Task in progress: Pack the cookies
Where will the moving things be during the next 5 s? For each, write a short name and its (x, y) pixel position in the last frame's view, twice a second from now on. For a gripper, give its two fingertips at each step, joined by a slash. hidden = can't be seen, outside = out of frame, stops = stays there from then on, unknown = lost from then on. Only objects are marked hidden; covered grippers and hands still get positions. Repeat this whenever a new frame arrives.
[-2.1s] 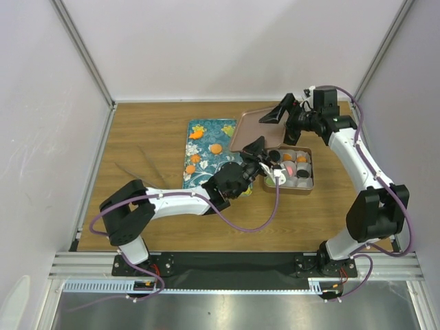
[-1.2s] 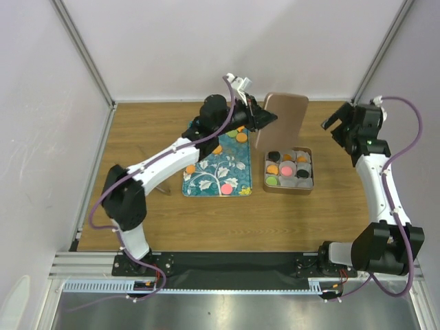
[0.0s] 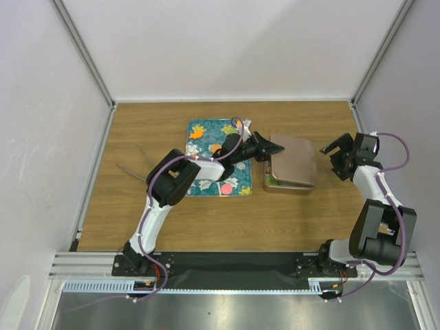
rose-gold tin lid: (294, 160) (293, 160) (292, 161) (292, 161) (286, 162) (286, 162) (286, 161) (285, 161) stops
robot's left gripper: (283, 148)/(283, 147) (282, 150)/(282, 149) (281, 150)/(282, 149) (280, 152)/(281, 150) (272, 156)/(275, 152) (271, 158)/(274, 154) (268, 157)/(270, 155) (269, 155)/(270, 153) (268, 157)/(269, 155) stops
robot's right gripper: (322, 150)/(333, 168) (309, 151)/(320, 167) (305, 154)/(316, 168) (305, 156)/(314, 168) (303, 158)/(312, 168) (303, 158)/(312, 168) (303, 159)/(312, 169) (302, 159)/(312, 169) (302, 159)/(311, 169) stops

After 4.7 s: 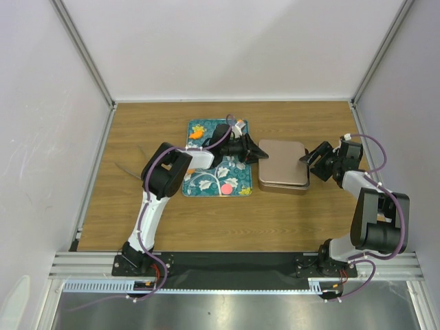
robot's left gripper: (266, 159)/(268, 156) (266, 158)/(269, 155) (264, 158)/(267, 154) (260, 158)/(264, 153) (258, 158)/(262, 155) (253, 158)/(257, 156) (251, 158)/(256, 155) (253, 158)/(258, 156) (255, 157)/(261, 155) stops
robot's right gripper: (301, 159)/(310, 169) (297, 160)/(307, 170) (297, 161)/(306, 171) (296, 162)/(306, 171) (295, 162)/(305, 172) (294, 163)/(304, 172) (293, 162)/(303, 171) stops

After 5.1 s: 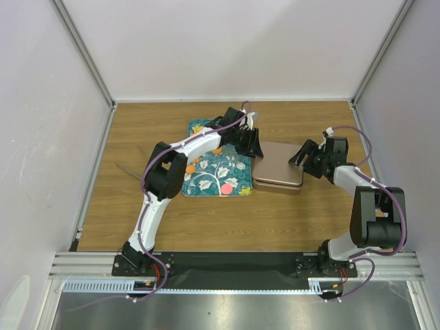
rose-gold tin lid: (278, 164) (278, 164) (278, 165) (279, 166) (279, 167) (279, 167) (279, 168) (281, 169) (284, 168) (287, 165) (287, 165)
square cookie tin: (278, 171) (278, 171) (278, 171) (279, 171) (279, 171) (279, 171) (279, 172) (281, 173) (283, 172) (286, 169) (287, 168)
robot's left gripper: (257, 157)/(263, 157) (257, 158)/(263, 158) (257, 159)/(264, 159) (257, 160)/(264, 161) (256, 162)/(264, 163) (256, 162)/(264, 163) (256, 162)/(264, 163) (257, 163)/(265, 164) (260, 164)/(268, 165) (262, 165)/(269, 165) (258, 160)/(269, 161)
robot's right gripper: (290, 160)/(303, 168) (289, 160)/(303, 168) (289, 160)/(303, 169) (289, 160)/(303, 169) (290, 160)/(303, 168) (294, 161)/(303, 168) (297, 162)/(303, 169) (300, 165)/(305, 171) (300, 158)/(307, 168) (300, 151)/(307, 159) (306, 144)/(317, 156)

